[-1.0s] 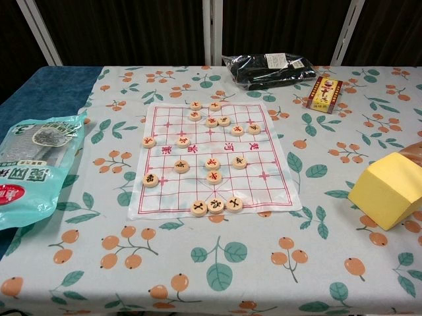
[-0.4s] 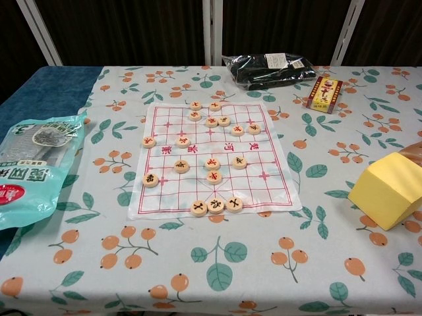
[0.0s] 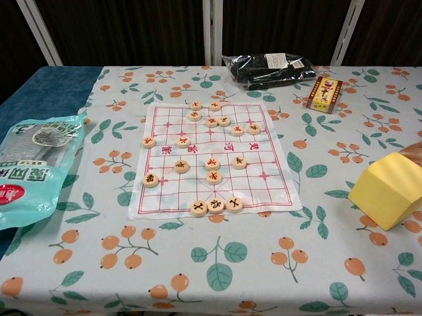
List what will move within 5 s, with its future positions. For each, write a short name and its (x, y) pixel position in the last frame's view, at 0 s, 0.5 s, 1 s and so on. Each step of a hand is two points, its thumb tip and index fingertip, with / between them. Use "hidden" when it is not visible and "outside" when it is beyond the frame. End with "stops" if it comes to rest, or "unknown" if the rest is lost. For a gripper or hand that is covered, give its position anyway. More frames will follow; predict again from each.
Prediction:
round wooden xiangqi piece with black advisor character: (199, 208) (199, 208) (199, 208) (199, 208) (199, 208) (199, 208) (199, 208) (200, 210) (200, 210) (201, 197) (209, 180)
five-fingered robot hand: outside outside (111, 216)/(137, 162) (162, 224)/(181, 180) (196, 223)/(209, 190) (192, 219)/(202, 193) (193, 217)/(200, 197) (194, 218)/(200, 201) (195, 218)/(200, 200) (196, 205)/(200, 187) (205, 189)/(209, 170)

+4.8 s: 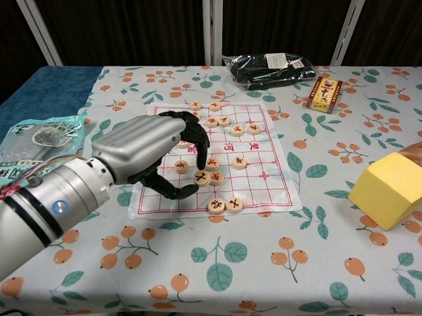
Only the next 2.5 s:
round wooden xiangqi piece with black advisor character: (202, 178) (221, 183) (224, 186) (220, 189) stops
five-fingered robot hand: (197, 188)/(201, 169) (216, 192)/(220, 173) (219, 195)/(224, 177) (214, 194)/(224, 173) (179, 168)/(193, 135) (145, 142)/(161, 100)

